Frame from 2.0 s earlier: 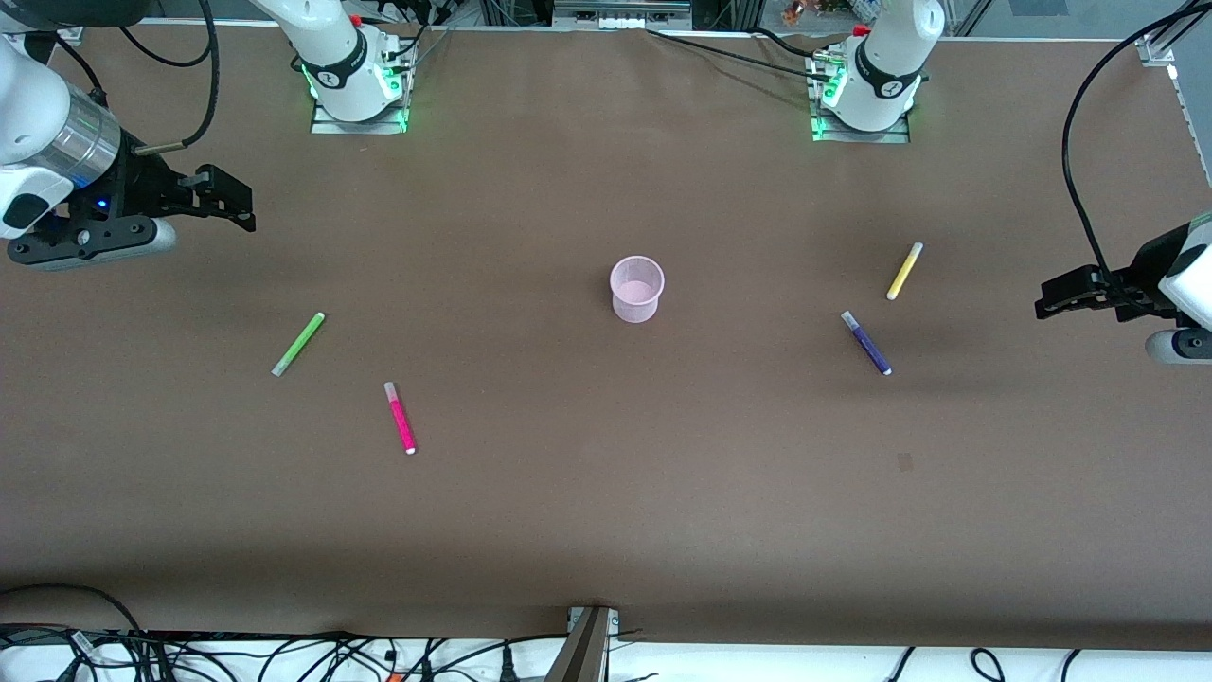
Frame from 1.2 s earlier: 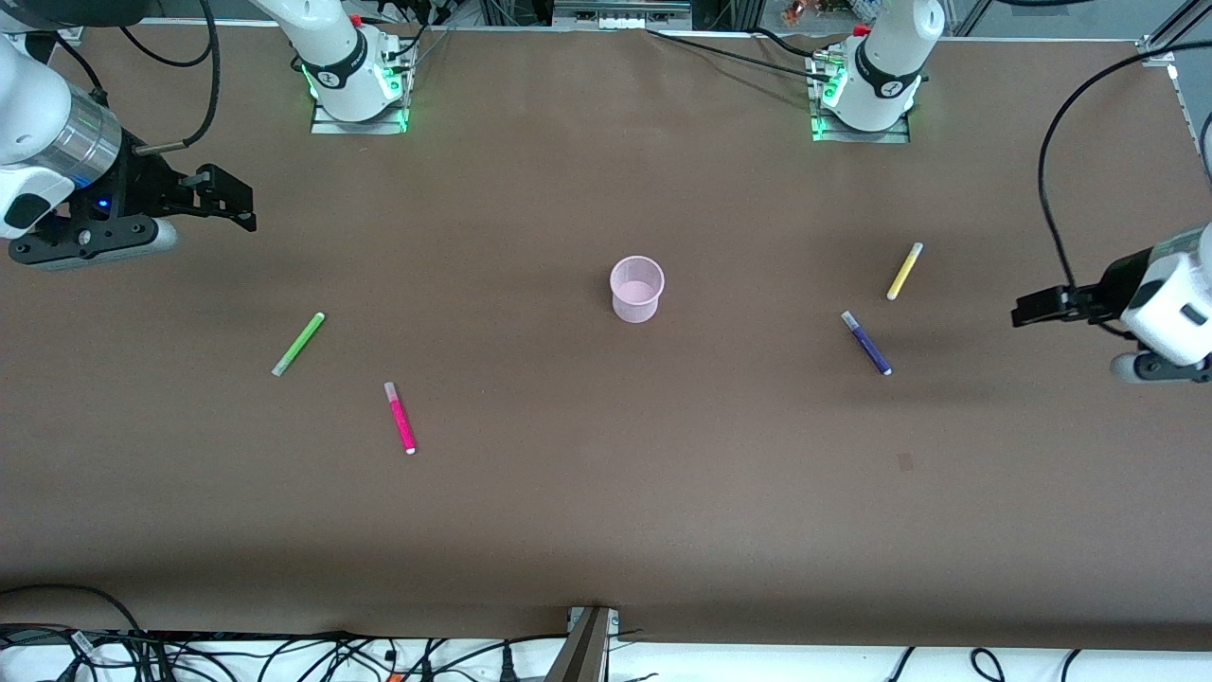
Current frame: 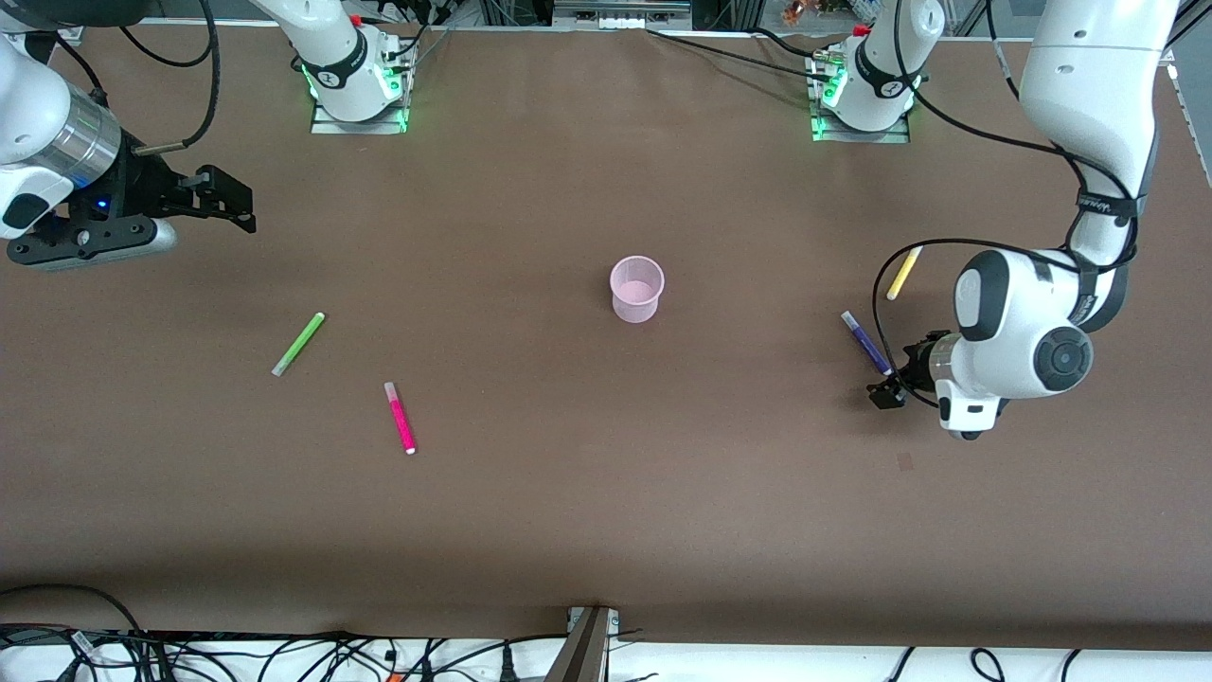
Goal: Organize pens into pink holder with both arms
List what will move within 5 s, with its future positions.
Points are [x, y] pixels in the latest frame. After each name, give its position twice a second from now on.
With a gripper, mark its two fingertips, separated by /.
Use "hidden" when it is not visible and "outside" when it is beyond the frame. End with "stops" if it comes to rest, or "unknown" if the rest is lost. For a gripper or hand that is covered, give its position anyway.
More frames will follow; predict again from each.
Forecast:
purple pen: [865, 343] [865, 343] [865, 343] [865, 343] [865, 343] [865, 343] [863, 345] [860, 358] [799, 357] [719, 327] [669, 287]
robot's left gripper: [869, 390]/[902, 353] [864, 382]/[893, 352] [868, 363]/[893, 338] [863, 362]/[886, 338] [863, 362]/[882, 342] [864, 360]/[879, 344] [867, 358]/[874, 352] [866, 371]/[872, 365] [805, 375]/[812, 368] [718, 337]/[724, 329] [681, 295]/[687, 288]
robot's right gripper: [176, 240]/[250, 227] [170, 243]/[245, 230] [173, 245]/[247, 232] [173, 246]/[248, 232] [172, 246]/[247, 232] [172, 246]/[247, 232] [174, 247]/[248, 233] [202, 268]/[272, 254] [251, 330]/[312, 312] [328, 384]/[384, 363] [367, 421]/[415, 400]

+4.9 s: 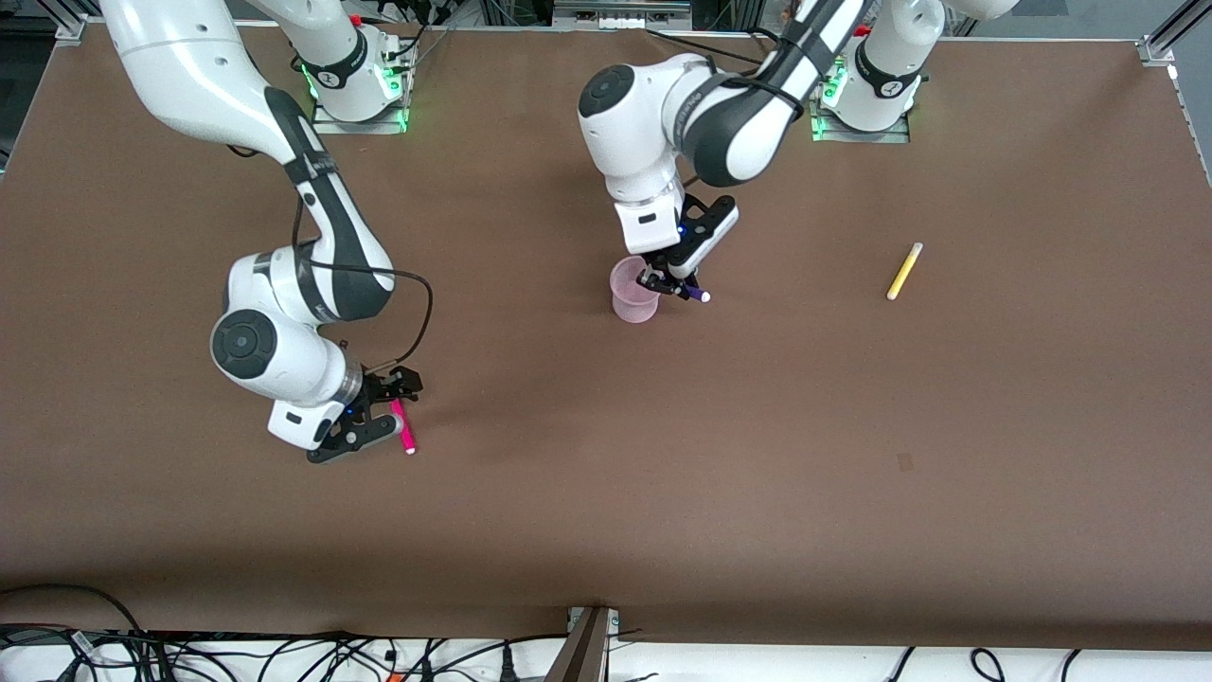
purple pen: [672, 288] [658, 283] [649, 284] [639, 292] stops
pink pen: [400, 417] [400, 417] [400, 417] [400, 418] [402, 421] [429, 408] [525, 333] [604, 301] [642, 295] [640, 288] [638, 281]
robot's left gripper: [682, 296]/[688, 288] [671, 294]/[678, 287] [661, 294]/[668, 287] [647, 305]/[672, 282] [701, 345]/[739, 303] [844, 385]/[894, 344] [936, 366]/[1004, 350] [995, 333]/[1060, 330] [1002, 323]/[1071, 325] [1012, 315]/[1088, 321] [1011, 320]/[1087, 326]
robot's right gripper: [360, 416]/[411, 395] [377, 421]/[414, 401] [383, 418]/[408, 404] [393, 419]/[401, 414] [391, 425]/[400, 421] [421, 412]/[429, 405] [522, 337]/[529, 328] [604, 311]/[611, 302] [650, 303]/[656, 295] [650, 297]/[656, 289] [642, 286]/[647, 278]

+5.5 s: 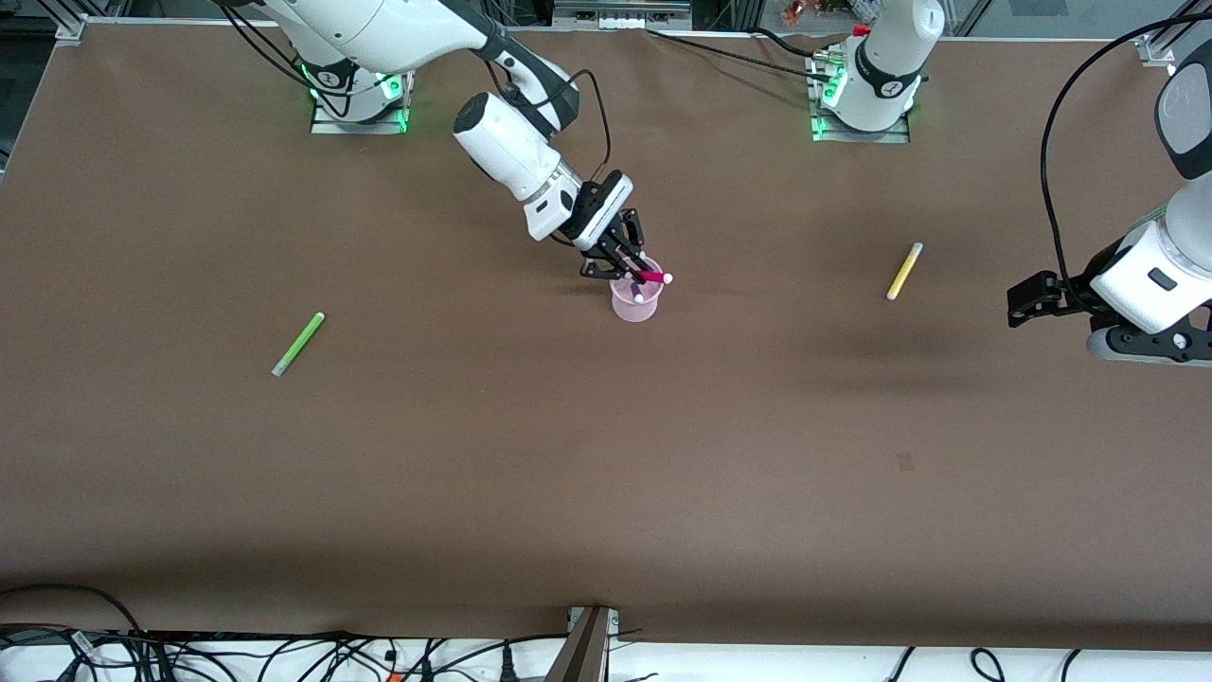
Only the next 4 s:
robot's right gripper: [643, 281]/[648, 273] [644, 279]/[649, 271] [638, 287]/[651, 267] [628, 306]/[658, 263] [612, 330]/[644, 283] [462, 348]/[504, 302] [265, 321]/[319, 287] [204, 282]/[265, 266] [170, 268]/[237, 253]

